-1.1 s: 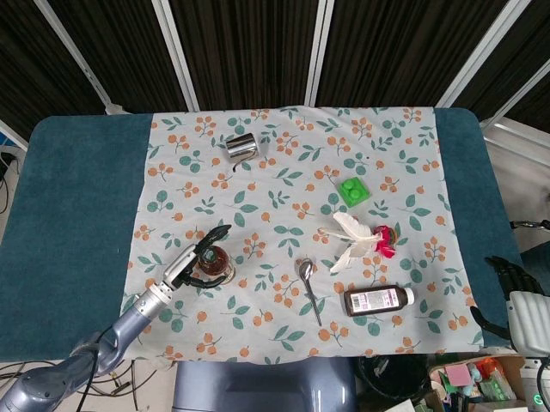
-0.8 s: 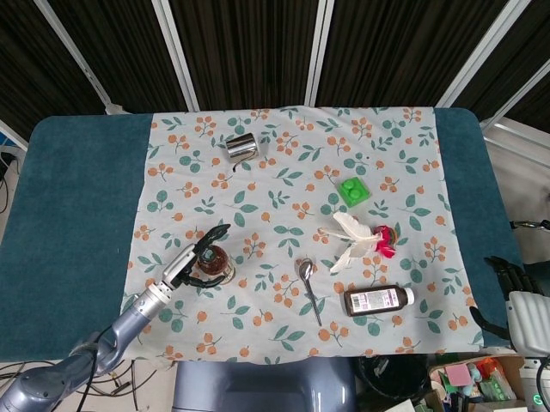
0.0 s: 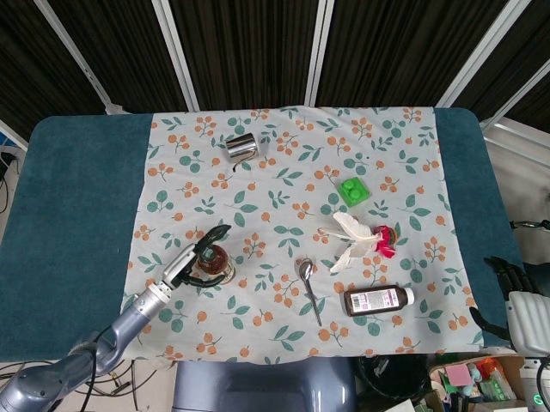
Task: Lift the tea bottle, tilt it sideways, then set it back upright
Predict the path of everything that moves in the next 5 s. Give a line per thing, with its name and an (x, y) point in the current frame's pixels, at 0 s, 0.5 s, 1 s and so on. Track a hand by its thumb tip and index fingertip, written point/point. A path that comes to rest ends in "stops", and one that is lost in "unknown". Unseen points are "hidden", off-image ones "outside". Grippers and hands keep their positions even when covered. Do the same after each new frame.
brown tea bottle: (217, 264) (218, 264) (221, 260) (221, 236) (223, 231) (231, 246) (231, 249) (223, 243) (218, 235) (227, 239) (225, 250)
left robot hand: (225, 276)/(231, 226) (229, 272)/(235, 233) (231, 269)/(240, 244) (228, 254)/(246, 225) (225, 253)/(251, 221) (235, 259)/(257, 229) (234, 253)/(254, 227) (224, 254)/(248, 226) (217, 255)/(245, 226) (231, 254)/(254, 224) (228, 257)/(251, 225)

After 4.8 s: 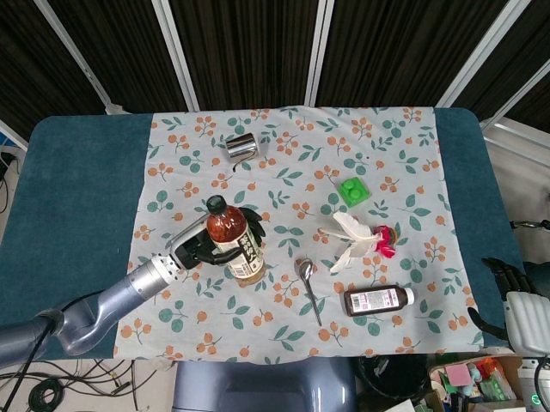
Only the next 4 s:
brown tea bottle: (236, 243) (207, 260) (217, 271) (223, 262) (223, 260) (211, 264) (206, 264) stops
left robot hand: (242, 250)/(262, 219) (207, 267)/(234, 234) (225, 280)/(242, 251) (235, 270)/(247, 243) (236, 268)/(246, 239) (223, 274)/(234, 236) (195, 281)/(199, 223) (147, 270)/(146, 209) (71, 290)/(55, 231)

